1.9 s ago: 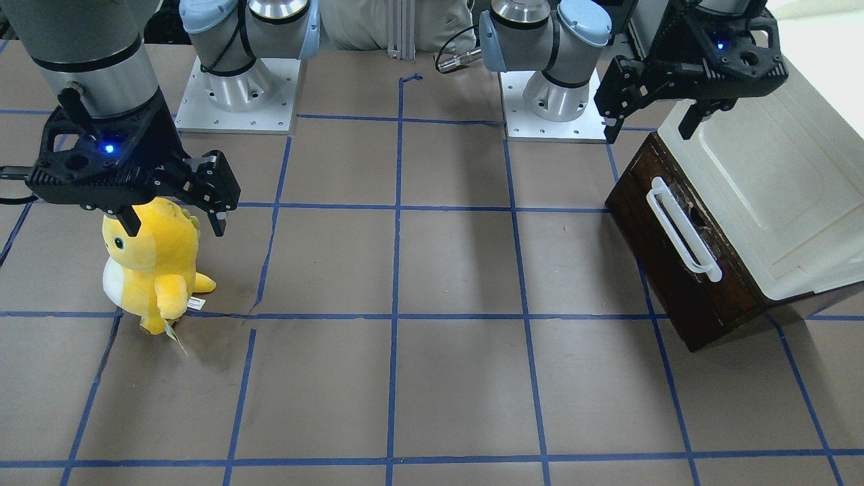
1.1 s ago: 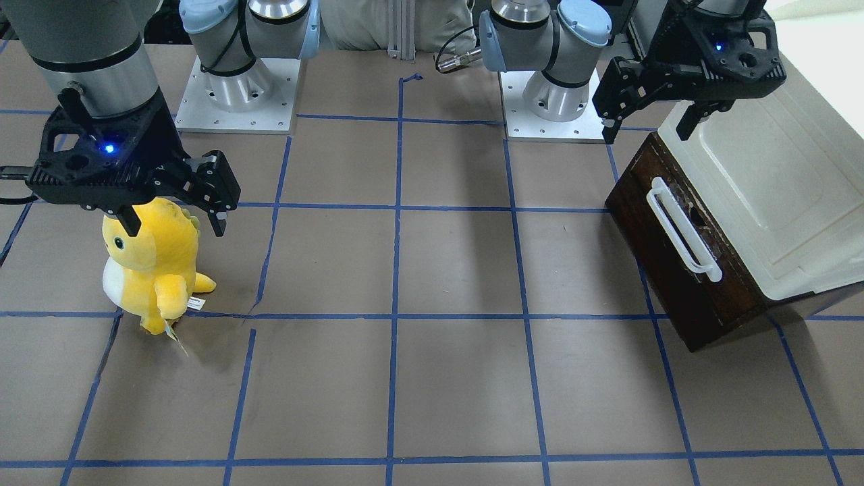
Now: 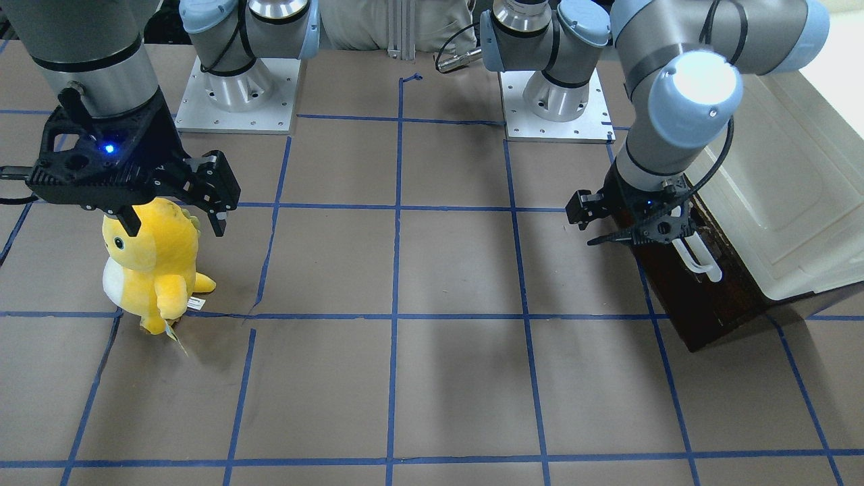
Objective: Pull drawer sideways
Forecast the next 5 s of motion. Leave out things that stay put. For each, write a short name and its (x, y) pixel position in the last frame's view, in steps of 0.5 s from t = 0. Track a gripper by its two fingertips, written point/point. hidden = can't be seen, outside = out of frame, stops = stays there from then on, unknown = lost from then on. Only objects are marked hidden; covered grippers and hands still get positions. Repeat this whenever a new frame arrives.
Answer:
robot's left gripper: (636, 216)/(583, 227) (642, 218)/(593, 236) (684, 219)/(638, 232) (691, 237)/(649, 248) (689, 237)/(659, 244) (689, 231)/(662, 235) (686, 229)/(667, 232) (683, 230)/(671, 232) stops

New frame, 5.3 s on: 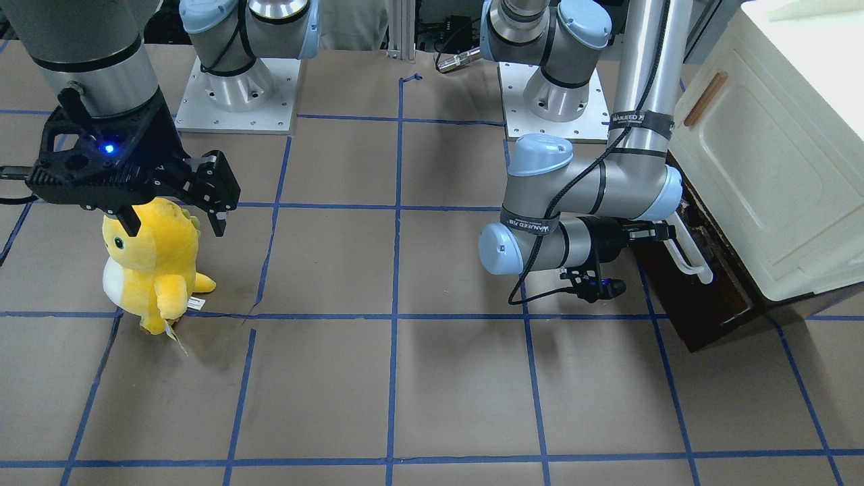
dark wooden drawer with white handle: (740, 234) (736, 234) (733, 234) (729, 235) (725, 236) (720, 237) (716, 238) (711, 239) (706, 240) stops
robot's left gripper: (674, 231)/(662, 232) (670, 231)/(658, 233) (668, 234)/(656, 236) (662, 235)/(650, 236) (658, 235)/(647, 237) (655, 237)/(644, 239) (649, 239)/(638, 240) (643, 239)/(632, 240) (638, 239)/(627, 240) stops

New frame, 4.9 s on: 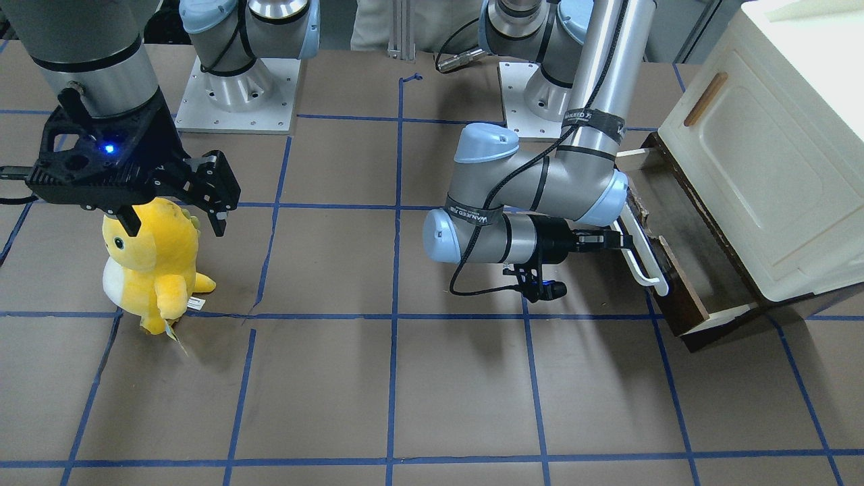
dark wooden drawer with white handle: (699, 242) (698, 242) (694, 243) (690, 244) (685, 245) (681, 246) stops
robot's left gripper: (632, 241)/(621, 242) (631, 242)/(620, 243) (627, 242)/(616, 243) (620, 244)/(610, 244) (614, 247)/(604, 248) (616, 247)/(601, 248) (629, 231)/(590, 240) (608, 218)/(555, 227) (599, 193)/(536, 195) (602, 206)/(538, 204) (604, 191)/(540, 189)

